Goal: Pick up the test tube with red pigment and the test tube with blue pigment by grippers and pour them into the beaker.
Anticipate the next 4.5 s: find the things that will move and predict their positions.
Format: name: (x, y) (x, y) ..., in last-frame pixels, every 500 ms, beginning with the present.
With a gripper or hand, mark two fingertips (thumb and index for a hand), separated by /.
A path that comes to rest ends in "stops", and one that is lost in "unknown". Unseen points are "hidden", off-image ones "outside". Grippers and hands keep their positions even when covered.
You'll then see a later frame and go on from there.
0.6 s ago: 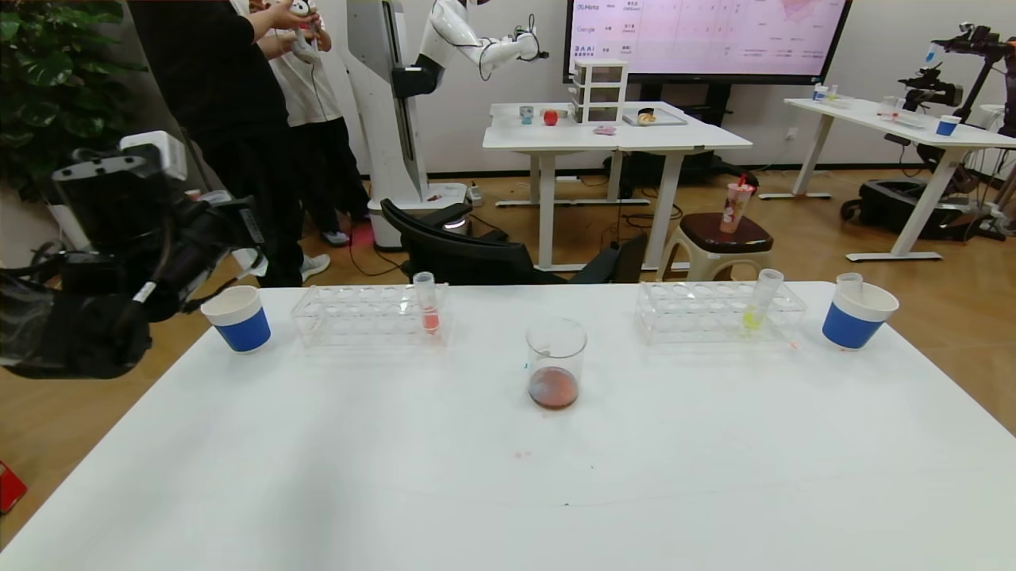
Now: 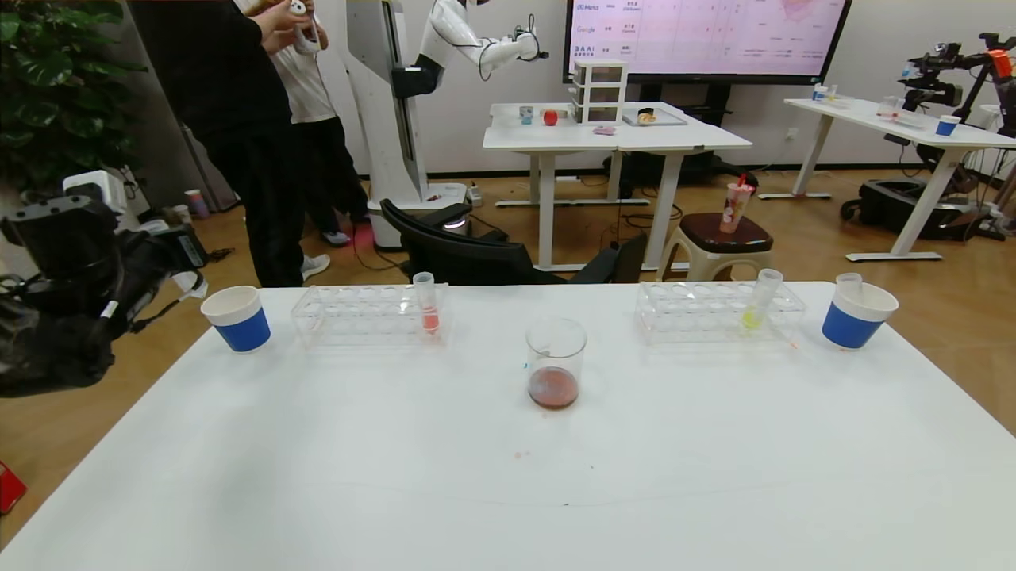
clear test tube: (178, 266) (202, 284) (227, 301) (226, 311) stops
human hand on the left: (295, 5)/(310, 21) (305, 27)/(319, 39) (314, 49)/(329, 57) (316, 99)/(328, 117) (260, 148)/(257, 167) (299, 140)/(296, 158) (390, 122)/(397, 140) (368, 145)/(374, 165) (347, 168)/(351, 190) (346, 174)/(350, 196)
human hand on the right: (287, 33)/(297, 43) outside outside outside (368, 63)/(374, 75) (371, 52)/(378, 65) outside outside outside outside
robot's left gripper: (169, 235)/(191, 230) (206, 253)/(225, 249) (220, 274)/(239, 270) (194, 278)/(259, 265) (234, 232)/(300, 223) (239, 192)/(319, 194) (110, 181)/(223, 186) outside outside outside

